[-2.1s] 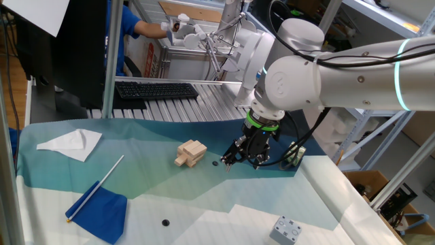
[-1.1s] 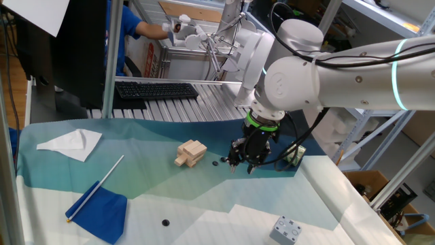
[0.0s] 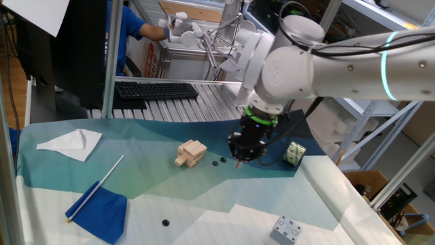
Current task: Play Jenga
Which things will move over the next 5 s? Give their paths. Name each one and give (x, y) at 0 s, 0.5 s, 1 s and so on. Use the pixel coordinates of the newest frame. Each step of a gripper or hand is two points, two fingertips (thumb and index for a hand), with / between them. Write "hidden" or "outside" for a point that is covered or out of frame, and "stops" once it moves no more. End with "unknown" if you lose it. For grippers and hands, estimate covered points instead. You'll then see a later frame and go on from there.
human hand on the right: (174, 22)/(177, 25) (169, 20)/(172, 24) (162, 19)/(166, 24) (160, 19)/(164, 24) (160, 18)/(164, 23) (160, 18)/(164, 23) (162, 18)/(166, 23) (168, 17)/(172, 21) (171, 18)/(176, 22) (176, 21)/(181, 24) (181, 23)/(186, 26)
gripper: (235, 168)/(235, 168) (224, 164)/(224, 164) (212, 156)/(212, 156) (206, 151)/(206, 151) stops

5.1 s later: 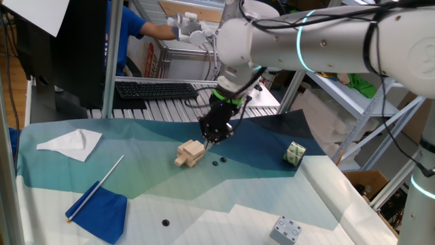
human hand on the right: (182, 23)/(187, 27) (179, 21)/(184, 25) (175, 19)/(180, 23) (173, 21)/(178, 25) (171, 22)/(175, 26) (169, 23)/(173, 27) (169, 26)/(173, 30) (168, 29)/(172, 33) stops
gripper: (205, 149)/(205, 149) (199, 143)/(199, 143) (188, 138)/(188, 138) (183, 136)/(183, 136) (180, 140)/(180, 140) (177, 141)/(180, 144) (176, 146)/(180, 149) (176, 147)/(180, 150) (177, 149)/(181, 152) (178, 153)/(182, 156) (179, 154)/(183, 157)

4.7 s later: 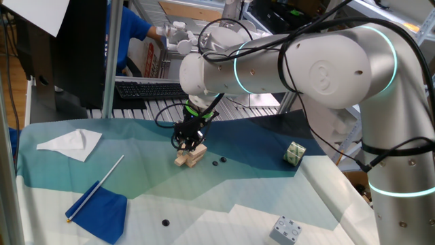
human hand on the right: (169, 31)/(173, 35) (170, 32)/(174, 36) (170, 32)/(174, 36) (170, 28)/(174, 32) (171, 15)/(176, 18) (174, 7)/(179, 10) stops

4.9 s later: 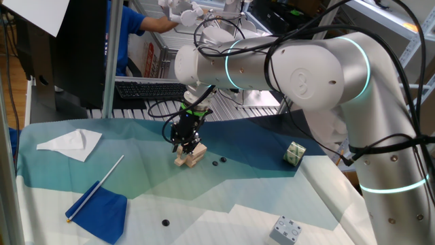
gripper: (175, 155)/(180, 159) (174, 155)/(181, 161) (173, 155)/(181, 162) (172, 156)/(183, 165) (172, 158)/(183, 168) (175, 161)/(182, 168) (176, 163)/(180, 166) (176, 164)/(180, 167) (175, 165)/(179, 168) stops

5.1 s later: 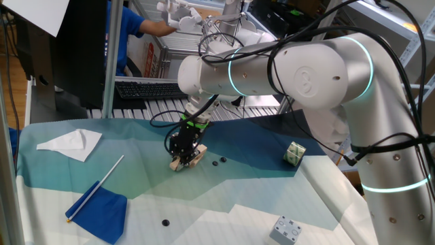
wooden Jenga block: (179, 162) (177, 163) (175, 164) (173, 167) (173, 169) stops
wooden Jenga block: (184, 158) (182, 159) (180, 160) (179, 163) (179, 164) stops
human hand on the right: (171, 10)/(176, 13) (170, 10)/(175, 13) (169, 10)/(174, 12) (168, 11)/(173, 14) (168, 12)/(173, 14) (168, 12)/(173, 14) (168, 8)/(173, 11) (171, 5)/(176, 7) (174, 2)/(179, 4) (178, 2)/(183, 4) (185, 4)/(190, 5)
gripper: (173, 168)/(177, 171) (171, 168)/(175, 171) (168, 171)/(172, 174) (167, 173)/(171, 177) (166, 175)/(171, 178) (165, 173)/(172, 179) (163, 169)/(175, 179) (172, 167)/(179, 170) (180, 162)/(180, 162) (184, 162)/(184, 162) (195, 161)/(195, 161)

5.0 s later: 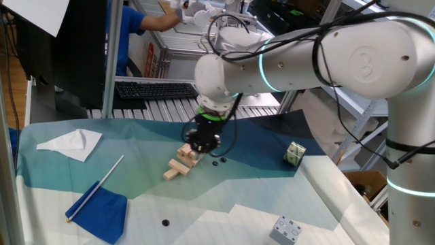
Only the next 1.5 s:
human hand on the left: outside (160, 72)/(168, 78) (163, 74)/(171, 80) (172, 80)/(180, 86)
gripper: (196, 161)/(196, 161) (205, 158)/(205, 158) (209, 159)/(209, 159) (211, 160)/(211, 160)

